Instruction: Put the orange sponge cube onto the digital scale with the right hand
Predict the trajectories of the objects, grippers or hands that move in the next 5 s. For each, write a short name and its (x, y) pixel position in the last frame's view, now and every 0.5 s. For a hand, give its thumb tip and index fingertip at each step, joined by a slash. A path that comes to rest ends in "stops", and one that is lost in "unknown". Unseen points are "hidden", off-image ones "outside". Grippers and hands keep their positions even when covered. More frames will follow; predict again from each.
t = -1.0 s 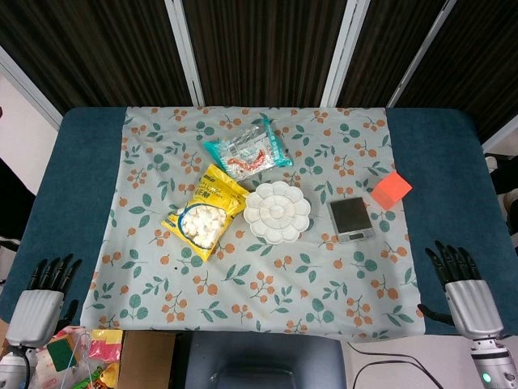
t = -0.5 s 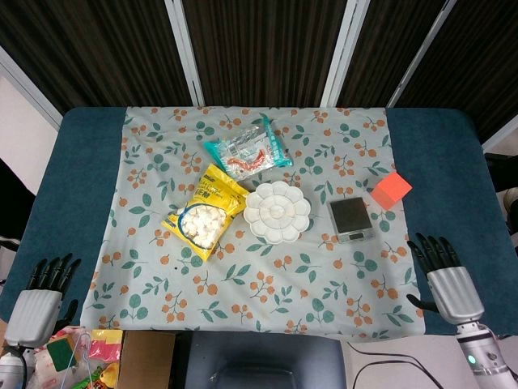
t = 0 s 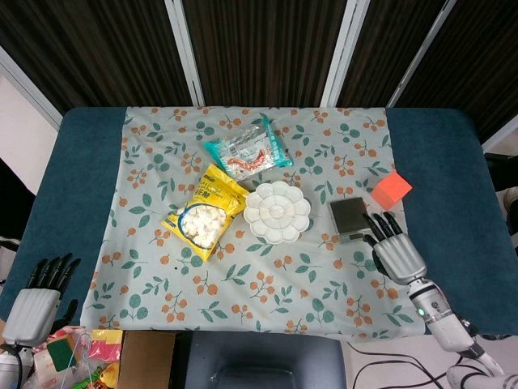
orange sponge cube: (391, 190) (391, 190) (391, 190) (391, 190) (391, 190) (391, 190) (391, 190) (391, 190) (391, 191) (378, 191) (360, 200)
left robot hand: (76, 300)/(80, 259) (74, 302)/(79, 261) (74, 302)/(78, 261) (74, 302)/(78, 261) (74, 302)/(78, 261) (72, 302)/(76, 261) (67, 300)/(70, 259) (62, 294)/(64, 254) stops
right robot hand: (364, 237)/(363, 214) (349, 233)/(346, 211) (344, 235)/(342, 214) (341, 236)/(338, 216) (340, 236)/(338, 216) (349, 224)/(348, 206) (393, 224)/(394, 173) (387, 216)/(389, 169) (386, 213)/(390, 171) (375, 211)/(378, 171) (360, 220)/(359, 179)

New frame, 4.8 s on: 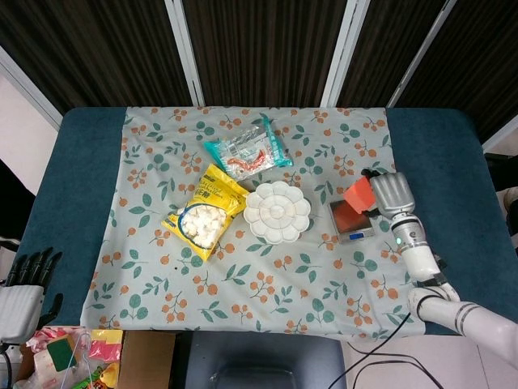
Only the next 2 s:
orange sponge cube: (363, 193) (356, 209) stops
right robot hand: (363, 213)/(363, 171) (358, 228)/(354, 188) (364, 233)/(359, 186) (376, 244)/(374, 191) (419, 293)/(436, 238)

